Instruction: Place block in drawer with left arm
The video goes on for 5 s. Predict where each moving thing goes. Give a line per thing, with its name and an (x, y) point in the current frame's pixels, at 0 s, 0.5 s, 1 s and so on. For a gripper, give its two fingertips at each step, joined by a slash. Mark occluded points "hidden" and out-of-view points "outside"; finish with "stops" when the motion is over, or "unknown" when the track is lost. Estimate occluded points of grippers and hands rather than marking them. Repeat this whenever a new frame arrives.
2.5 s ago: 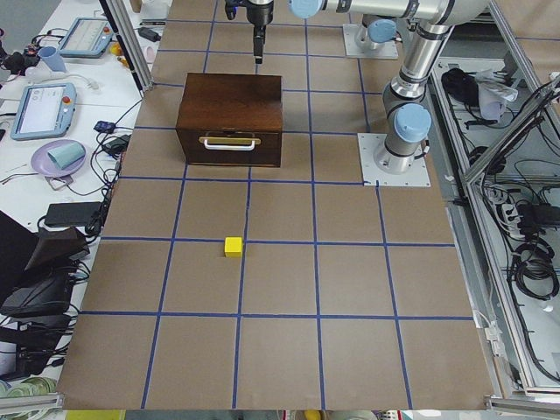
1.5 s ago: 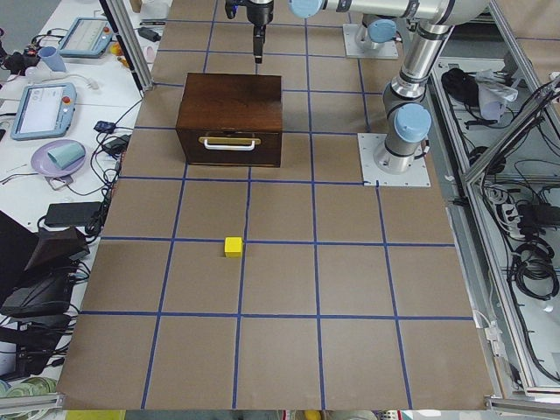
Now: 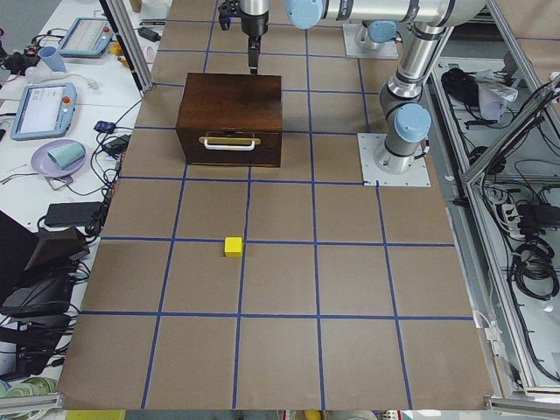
robot's left gripper: (254, 74)/(256, 56) (249, 98)/(251, 78) (246, 134)/(248, 112) (245, 154)/(246, 131) (243, 165)/(243, 141) (241, 167)/(242, 143) (239, 170)/(240, 146) (236, 168)/(237, 143) (234, 169)/(236, 145) (233, 172)/(234, 147) (236, 174)/(236, 150)

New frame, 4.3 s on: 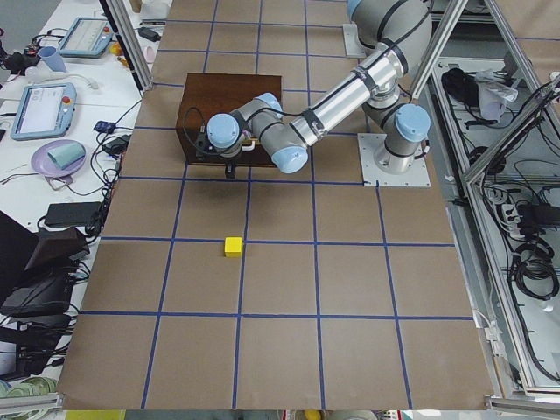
wooden drawer with white handle: (230, 129) (230, 129) (230, 130) (230, 133) (229, 135) (229, 140) (229, 141) (229, 145) (228, 150) stops
robot's left gripper: (233, 171)/(234, 147) (235, 173)/(235, 149) (237, 176)/(237, 152) (237, 179)/(237, 155) (240, 184)/(240, 161) (240, 190)/(240, 166) (239, 191)/(240, 166) (240, 196)/(240, 171) (240, 202)/(241, 177) stops

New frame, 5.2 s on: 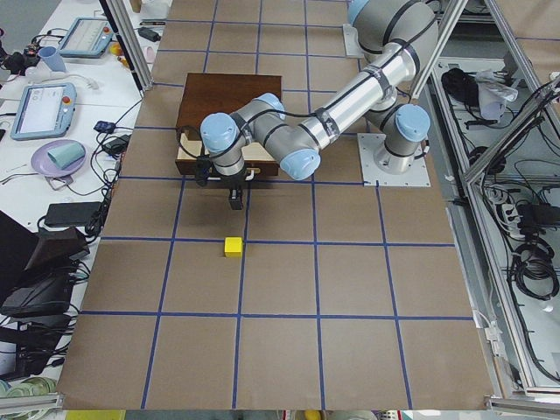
yellow block: (234, 247) (234, 247) (234, 247) (234, 247) (234, 247) (234, 247) (234, 247) (234, 249) (233, 249) (233, 241) (237, 213)
robot's left gripper: (241, 211)/(242, 185) (242, 236)/(244, 210) (235, 253)/(239, 227) (235, 258)/(238, 233) (235, 260)/(238, 235) (235, 260)/(238, 236) (235, 259)/(238, 238) (236, 256)/(238, 242) (236, 256)/(238, 242) (235, 250)/(237, 235) (240, 223)/(243, 208)

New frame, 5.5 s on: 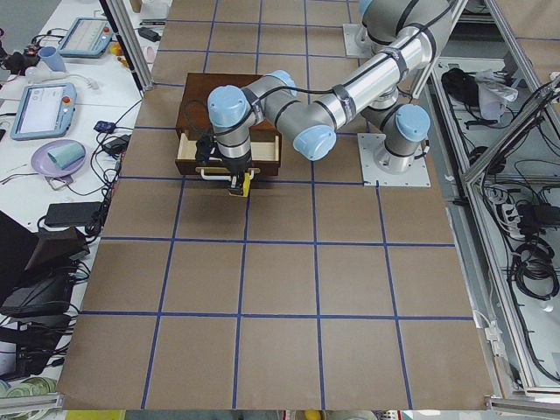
yellow block: (240, 185) (236, 168) (232, 151) (232, 148) (234, 147) (235, 147) (236, 148) stops
robot's left gripper: (241, 195)/(244, 180) (238, 178)/(241, 164) (233, 160)/(236, 147) (235, 149)/(236, 136) (239, 154)/(239, 142) (238, 156)/(239, 143) (239, 157)/(239, 144) (237, 159)/(238, 138) (238, 160)/(238, 138) (242, 154)/(242, 132) (251, 127)/(251, 104)

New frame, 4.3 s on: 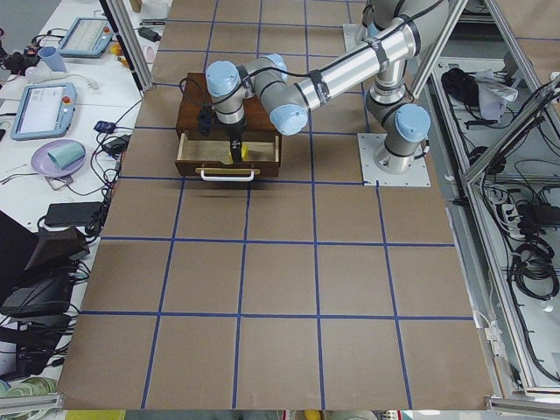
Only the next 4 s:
robot's left gripper: (240, 161)/(239, 139) (247, 141)/(246, 118) (255, 111)/(254, 88) (255, 81)/(253, 61) (248, 67)/(248, 50) (249, 66)/(250, 48) stops

